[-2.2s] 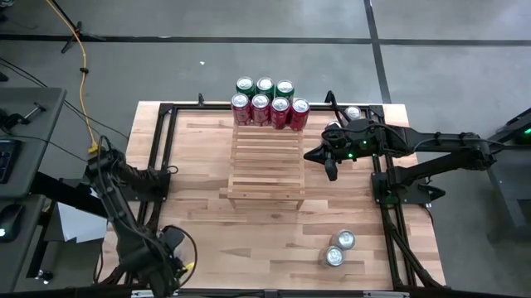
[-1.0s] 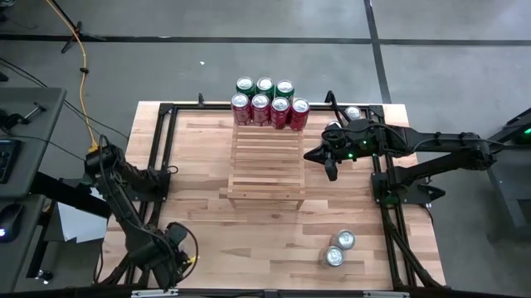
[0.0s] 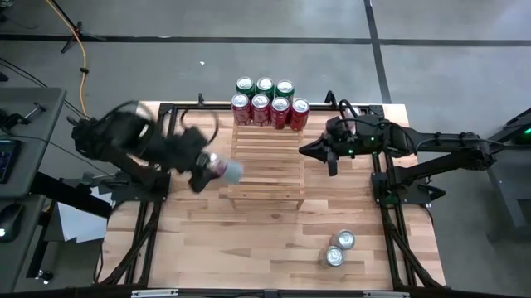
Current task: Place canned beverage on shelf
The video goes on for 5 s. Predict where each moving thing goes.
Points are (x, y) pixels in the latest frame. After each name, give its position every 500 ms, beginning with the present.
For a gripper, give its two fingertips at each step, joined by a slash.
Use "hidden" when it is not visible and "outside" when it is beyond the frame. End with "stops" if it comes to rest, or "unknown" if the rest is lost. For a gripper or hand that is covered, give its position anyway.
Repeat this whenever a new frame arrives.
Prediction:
silver soda can: (224, 168) (234, 156) (245, 144) (248, 146) (251, 147) (260, 149) (292, 150) (281, 148) (270, 145) (261, 144) (260, 146)
robot's left gripper: (207, 162)/(217, 175) (231, 135)/(234, 153) (231, 134)/(236, 150) (236, 135)/(241, 152) (241, 136)/(244, 154) (235, 134)/(239, 155) (238, 126)/(245, 146) (253, 132)/(260, 146) (249, 131)/(257, 148) (255, 129)/(266, 146) (258, 130)/(269, 143)
robot's right gripper: (299, 151)/(299, 150) (277, 161)/(276, 155) (262, 166)/(263, 141) (247, 162)/(250, 138) (245, 162)/(248, 141) (260, 161)/(261, 143) (291, 157)/(296, 142) (273, 146)/(283, 133) (254, 150)/(264, 136) stops

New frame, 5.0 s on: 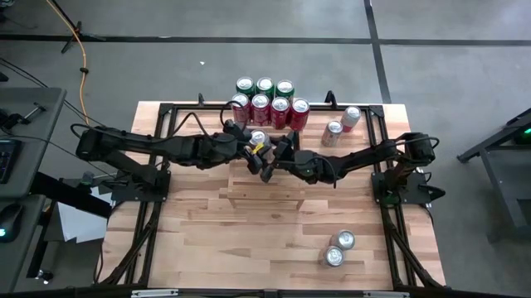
silver soda can: (260, 146) (250, 137) (241, 145) (240, 139) (240, 133) (240, 127) stops
robot's left gripper: (258, 130)/(269, 143) (248, 125)/(259, 138) (244, 131)/(247, 148) (242, 116)/(245, 133) (243, 114)/(247, 130) (242, 115)/(246, 134) (242, 110)/(247, 131) (242, 98)/(248, 120) (250, 114)/(253, 134) (228, 112)/(235, 128) (224, 109)/(232, 124)
robot's right gripper: (252, 152)/(261, 138) (253, 153)/(264, 136) (268, 153)/(279, 134) (271, 159)/(280, 139) (270, 159)/(280, 139) (270, 159)/(280, 139) (270, 159)/(280, 139) (270, 159)/(280, 139) (293, 142)/(304, 127) (333, 133)/(350, 130) (330, 122)/(346, 125)

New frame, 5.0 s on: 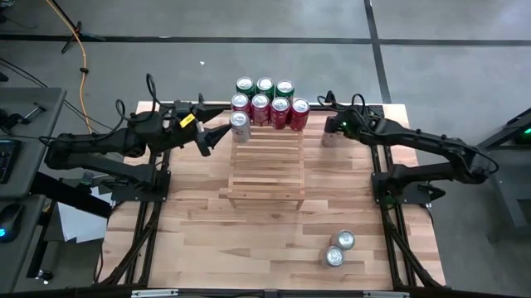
silver soda can: (332, 134) (332, 134) (334, 135) (334, 146) (295, 159) (270, 167) (264, 164) (261, 155) (260, 148) (260, 142) (265, 142)
robot's left gripper: (224, 109)/(232, 124) (224, 108)/(232, 123) (223, 108)/(232, 124) (228, 114)/(233, 130) (262, 143)/(263, 167) (274, 158)/(271, 182) (273, 159)/(271, 178) (256, 138)/(259, 157) (260, 141)/(261, 156) (264, 140)/(265, 154) (272, 143)/(273, 157)
robot's right gripper: (330, 122)/(346, 125) (325, 125)/(341, 128) (331, 133)/(345, 132) (330, 147)/(336, 135) (288, 170)/(287, 150) (269, 179)/(266, 157) (266, 177)/(264, 155) (274, 162)/(277, 134) (286, 163)/(292, 139) (270, 152)/(275, 133) (262, 150)/(267, 131)

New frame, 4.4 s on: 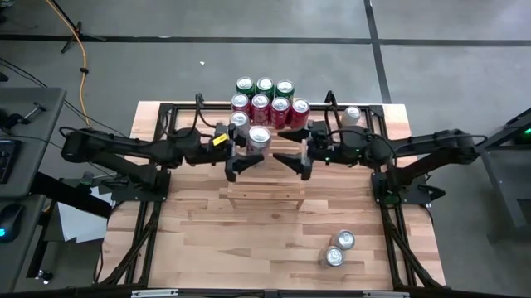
silver soda can: (259, 142) (264, 142) (270, 142) (279, 144) (281, 153) (279, 151) (271, 137) (262, 131) stops
robot's left gripper: (263, 141)/(264, 155) (271, 143)/(272, 157) (273, 142)/(274, 157) (258, 140)/(261, 159) (216, 107)/(219, 126) (207, 100)/(210, 119) stops
robot's right gripper: (274, 153)/(277, 134) (262, 151)/(267, 132) (263, 149)/(266, 134) (278, 148)/(282, 132) (281, 156)/(286, 140) (276, 153)/(281, 139) (258, 146)/(266, 131) (255, 132)/(265, 120) stops

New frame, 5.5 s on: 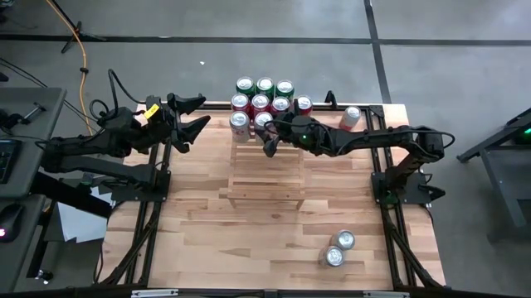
robot's left gripper: (206, 98)/(210, 115) (206, 98)/(210, 115) (206, 98)/(210, 115) (206, 98)/(210, 115) (212, 107)/(214, 126) (221, 122)/(225, 138) (225, 142)/(225, 143) (224, 137)/(224, 137) (230, 135)/(230, 135) stops
robot's right gripper: (255, 129)/(266, 114) (255, 129)/(266, 114) (255, 127)/(267, 113) (263, 120)/(276, 102) (287, 127)/(296, 105) (278, 147)/(278, 146) (272, 147)/(272, 147) (271, 148)/(271, 148) (272, 140)/(272, 140) (270, 135)/(270, 135) (273, 136)/(273, 136)

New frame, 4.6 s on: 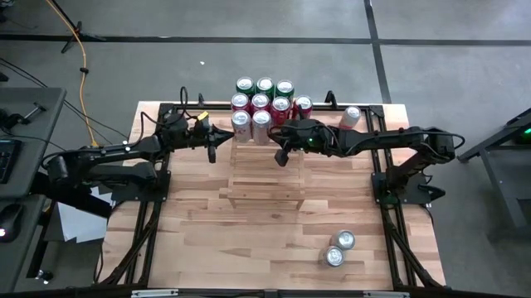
robot's left gripper: (234, 135)/(234, 135) (229, 133)/(229, 133) (224, 135)/(224, 135) (217, 124)/(217, 124) (216, 118)/(216, 118) (216, 118)/(216, 119) (219, 125)/(219, 127) (221, 145)/(221, 145) (221, 157)/(221, 157) (218, 160)/(218, 160) (214, 162)/(214, 162)
robot's right gripper: (269, 135)/(269, 135) (277, 137)/(277, 137) (304, 148)/(304, 148) (331, 141)/(331, 141) (330, 142)/(330, 142) (326, 138)/(326, 138) (326, 140)/(326, 140) (315, 166)/(314, 163) (309, 228)/(303, 208) (296, 244)/(294, 223) (306, 252)/(308, 232)

